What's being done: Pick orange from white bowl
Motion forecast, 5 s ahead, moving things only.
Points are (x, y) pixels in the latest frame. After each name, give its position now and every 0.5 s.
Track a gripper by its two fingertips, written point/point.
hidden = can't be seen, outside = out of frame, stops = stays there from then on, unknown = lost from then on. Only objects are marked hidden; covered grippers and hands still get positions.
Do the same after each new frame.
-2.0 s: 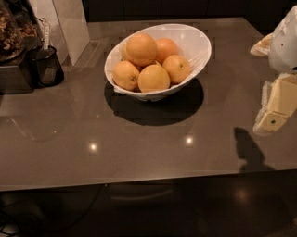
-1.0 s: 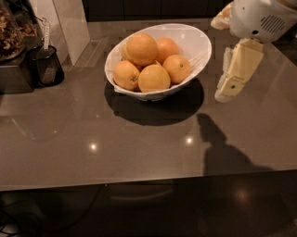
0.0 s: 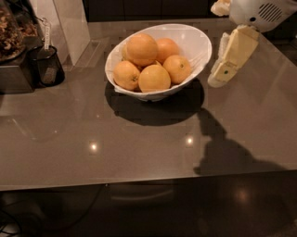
robot gripper: (213, 83)/(213, 10) (192, 62)/(195, 0) (176, 54)/(179, 0) (167, 52)/(169, 0) (155, 51)/(153, 0) (150, 53)/(147, 0) (150, 55)/(150, 4) (150, 57)/(153, 10) (148, 56)/(153, 18) (146, 52)/(147, 25) (144, 56)/(146, 22)

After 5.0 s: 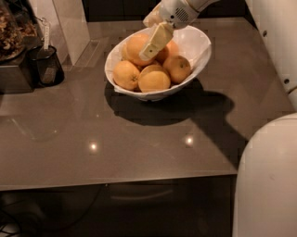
orange: (142, 49) (142, 49) (142, 49) (142, 49) (142, 49) (142, 49) (142, 49) (155, 41) (168, 34) (173, 31) (173, 23)
robot gripper: (144, 56)/(146, 22) (139, 58)/(141, 25) (139, 59)/(141, 26) (138, 60)/(140, 29) (138, 60)/(139, 33) (138, 60)/(139, 36) (138, 60)/(140, 37) (151, 53)/(154, 28) (164, 45)/(168, 19) (167, 44)/(171, 16) (166, 37)/(170, 7)

